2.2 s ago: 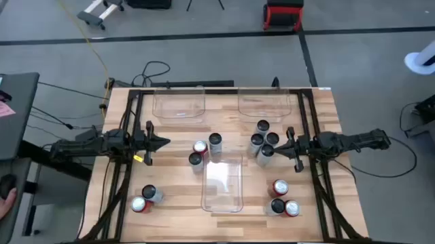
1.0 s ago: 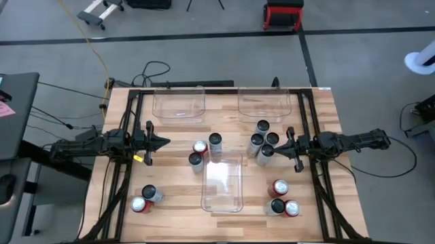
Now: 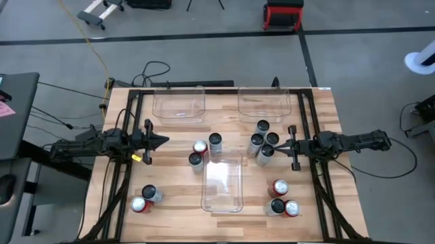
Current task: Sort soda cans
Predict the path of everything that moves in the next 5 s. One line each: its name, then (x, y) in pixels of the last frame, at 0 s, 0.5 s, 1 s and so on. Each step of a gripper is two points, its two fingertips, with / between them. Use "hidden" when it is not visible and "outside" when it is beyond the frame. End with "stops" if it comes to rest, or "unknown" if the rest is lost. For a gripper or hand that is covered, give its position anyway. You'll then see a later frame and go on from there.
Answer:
robot's left gripper: (170, 141)/(170, 141) (167, 123)/(169, 128) (177, 113)/(181, 123) (183, 118)/(185, 129) (190, 117)/(190, 129) (188, 106)/(189, 117) (187, 100)/(189, 110) (201, 118)/(200, 130) (212, 122)/(211, 137) (216, 131)/(216, 147) (217, 131)/(217, 147)
robot's right gripper: (273, 149)/(273, 148) (283, 133)/(283, 132) (297, 106)/(297, 105) (291, 108)/(292, 107) (286, 112)/(290, 104) (294, 86)/(307, 80) (285, 83)/(296, 75) (273, 105)/(277, 95) (270, 122)/(272, 109) stops

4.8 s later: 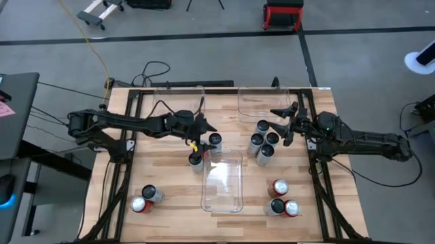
silver can with black top: (215, 144) (215, 143) (215, 141) (215, 140) (207, 120) (198, 99) (193, 92) (192, 94) stops
robot's left gripper: (217, 132)/(216, 148) (217, 131)/(217, 146) (216, 132)/(217, 145) (216, 129)/(217, 139) (210, 107)/(214, 117) (195, 81)/(202, 89) (188, 82)/(195, 88) (188, 86)/(195, 91) (189, 85)/(197, 92) (188, 78)/(196, 89) (199, 96)/(203, 110)
robot's right gripper: (268, 123)/(270, 110) (267, 123)/(270, 110) (268, 121)/(271, 109) (268, 122)/(271, 109) (267, 123)/(270, 111) (266, 124)/(270, 112) (266, 126)/(269, 114) (267, 122)/(271, 110) (267, 121)/(271, 110) (266, 118)/(271, 108) (270, 128)/(276, 118)

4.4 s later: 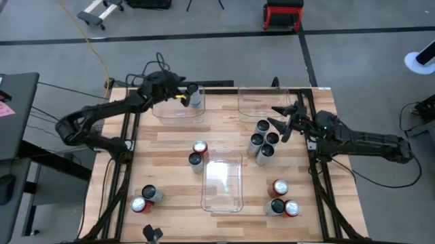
silver can with black top: (270, 143) (270, 143) (270, 143) (270, 143) (270, 142) (271, 142) (271, 142) (271, 142) (273, 139) (269, 133) (254, 124)
robot's left gripper: (187, 78)/(197, 89) (198, 93)/(202, 107) (201, 97)/(204, 113) (200, 98)/(203, 114) (199, 101)/(202, 116) (200, 103)/(203, 118) (201, 105)/(204, 121) (201, 104)/(205, 119) (201, 103)/(205, 119) (200, 105)/(203, 120) (182, 102)/(187, 118)
robot's right gripper: (267, 118)/(271, 107) (268, 123)/(274, 112) (269, 146)/(273, 133) (266, 142)/(271, 130) (273, 140)/(280, 130) (280, 146)/(283, 133) (275, 147)/(276, 131) (273, 145)/(275, 128) (272, 142)/(273, 131) (273, 133)/(276, 123) (257, 128)/(260, 116)

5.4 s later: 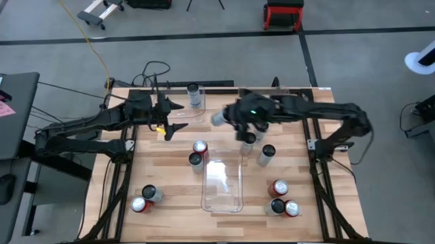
silver can with black top: (224, 117) (207, 104) (197, 98) (197, 103) (197, 107) stops
robot's left gripper: (184, 108)/(188, 124) (177, 108)/(182, 123) (180, 113)/(185, 128) (185, 115)/(191, 128) (189, 116)/(195, 129) (189, 116)/(195, 129) (189, 116)/(195, 129) (188, 115)/(194, 127) (179, 116)/(184, 131) (174, 135)/(174, 151) (165, 160)/(162, 175)
robot's right gripper: (225, 119)/(226, 107) (205, 99)/(207, 88) (197, 99)/(198, 89) (198, 101)/(199, 91) (199, 110)/(199, 100) (197, 113)/(197, 99) (195, 111)/(196, 97) (196, 102)/(197, 87) (210, 95)/(213, 81) (219, 108)/(220, 94) (224, 125)/(223, 110)

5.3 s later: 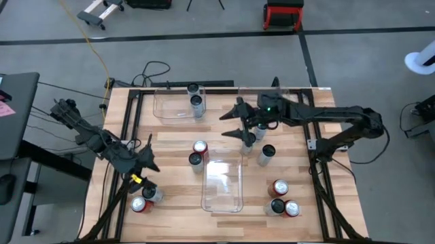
silver can with black top: (153, 194) (153, 194) (153, 194) (154, 194) (154, 194) (156, 194) (156, 194) (156, 193) hidden hidden (160, 161)
robot's left gripper: (159, 172)/(156, 186) (152, 178)/(152, 194) (151, 183)/(153, 199) (150, 186)/(153, 201) (150, 185)/(152, 201) (150, 186)/(151, 202) (151, 185)/(152, 201) (153, 179)/(155, 199) (151, 182)/(153, 202) (153, 180)/(155, 193) (152, 151)/(157, 161)
robot's right gripper: (221, 135)/(219, 119) (216, 140)/(216, 124) (216, 143)/(216, 128) (218, 145)/(217, 129) (218, 145)/(217, 130) (218, 145)/(217, 130) (218, 147)/(218, 131) (219, 147)/(218, 132) (219, 147)/(218, 132) (218, 146)/(218, 131) (221, 154)/(220, 139)

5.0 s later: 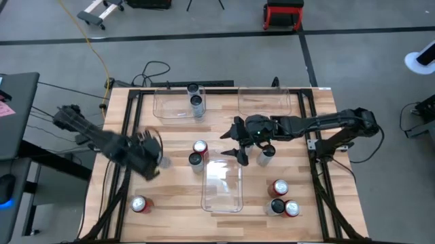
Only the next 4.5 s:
silver can with black top: (160, 161) (169, 119) (181, 98) stops
robot's left gripper: (152, 151)/(157, 161) (160, 111)/(166, 120) (174, 92)/(179, 100) (173, 86)/(179, 94) (173, 86)/(179, 94) (173, 89)/(179, 96) (175, 88)/(183, 98) (162, 83)/(171, 94) (163, 87)/(171, 99) (162, 99)/(171, 111)
robot's right gripper: (221, 154)/(220, 139) (220, 152)/(220, 137) (224, 159)/(223, 144) (225, 157)/(225, 141) (224, 153)/(225, 138) (224, 145)/(228, 131) (225, 145)/(229, 131) (233, 139)/(239, 125) (253, 121)/(262, 109) (258, 126)/(264, 114)

